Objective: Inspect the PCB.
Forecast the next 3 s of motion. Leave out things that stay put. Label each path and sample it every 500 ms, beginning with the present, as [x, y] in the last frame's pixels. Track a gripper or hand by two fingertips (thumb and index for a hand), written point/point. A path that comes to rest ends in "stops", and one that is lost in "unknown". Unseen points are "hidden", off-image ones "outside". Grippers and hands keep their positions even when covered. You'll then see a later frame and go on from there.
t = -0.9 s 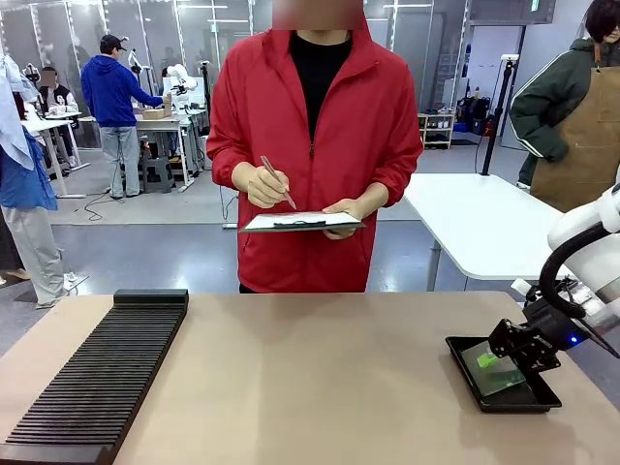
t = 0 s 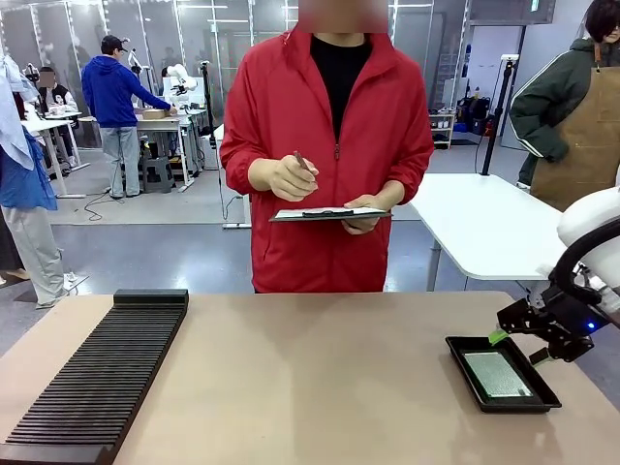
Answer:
clipboard with white paper: [330, 214] [313, 216] [298, 223] [301, 220] [313, 209] [320, 205] [299, 198]
slim pen: [306, 170] [291, 178] [277, 182] [281, 177] [294, 167] [300, 176] [280, 180]
hand on the left: [317, 171]/[315, 187] [302, 176]/[301, 190] [289, 179]/[288, 193] [293, 175]/[293, 190] [303, 168]/[306, 182] [311, 177]/[315, 191] [296, 181]/[286, 187]
hand on the right: [345, 204]/[344, 221] [326, 204]/[328, 226] [313, 206]/[317, 230] [320, 205]/[324, 225] [336, 201]/[337, 216] [345, 199]/[344, 212] [329, 194]/[320, 207]
robot's right gripper: [530, 362]/[493, 340] [531, 364]/[494, 342] [531, 364]/[494, 342] [531, 363]/[494, 341] [558, 332]/[534, 295] [607, 336]/[618, 280] [618, 344]/outside

